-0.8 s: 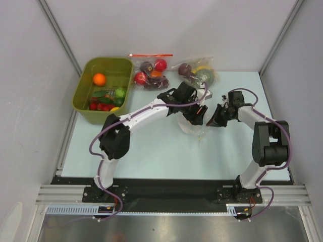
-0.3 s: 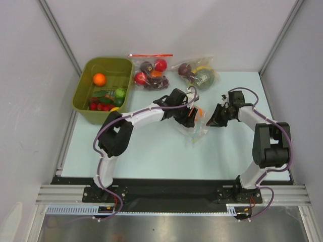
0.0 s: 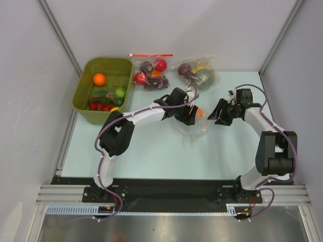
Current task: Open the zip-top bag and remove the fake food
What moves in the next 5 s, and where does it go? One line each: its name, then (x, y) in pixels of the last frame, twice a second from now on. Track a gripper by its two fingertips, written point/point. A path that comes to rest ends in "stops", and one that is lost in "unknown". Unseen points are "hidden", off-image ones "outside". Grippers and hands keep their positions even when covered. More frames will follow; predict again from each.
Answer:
fake orange fruit: (196, 113) (196, 113) (197, 114) (196, 118) (195, 120) (193, 123) (188, 125) (184, 123) (182, 115) (177, 105) (150, 87)
robot's left gripper: (187, 118)/(194, 123) (186, 118)/(194, 123) (186, 118)/(195, 123) (186, 116)/(196, 121) (187, 118)/(198, 123) (191, 122)/(198, 126) (187, 124)/(195, 130) (183, 122)/(192, 127) (178, 114)/(187, 119) (176, 107)/(186, 110) (148, 87)/(158, 88)
robot's right gripper: (208, 118)/(215, 122) (204, 103)/(210, 107) (197, 107)/(202, 109) (198, 112)/(198, 112) (197, 114)/(197, 114) (193, 117)/(193, 117) (199, 118)/(199, 118) (203, 117)/(203, 117) (206, 118)/(206, 118) stops

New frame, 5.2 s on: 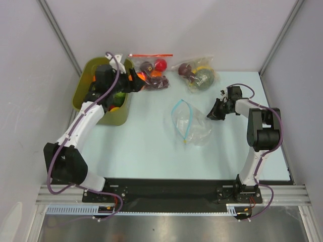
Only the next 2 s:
clear zip-top bag with blue zipper: (190, 124) (186, 128) (182, 128) stops
fake orange fruit: (138, 80) (107, 78) (109, 85) (113, 78) (123, 79)
robot's left gripper: (133, 82)/(145, 82) (102, 77)/(114, 72) (99, 84)/(113, 78) (98, 88)/(113, 83) (102, 89)/(120, 85)
robot's right gripper: (206, 118)/(206, 118) (203, 111)/(213, 116) (205, 101)/(218, 104) (206, 99)/(219, 103) (209, 95)/(223, 98)

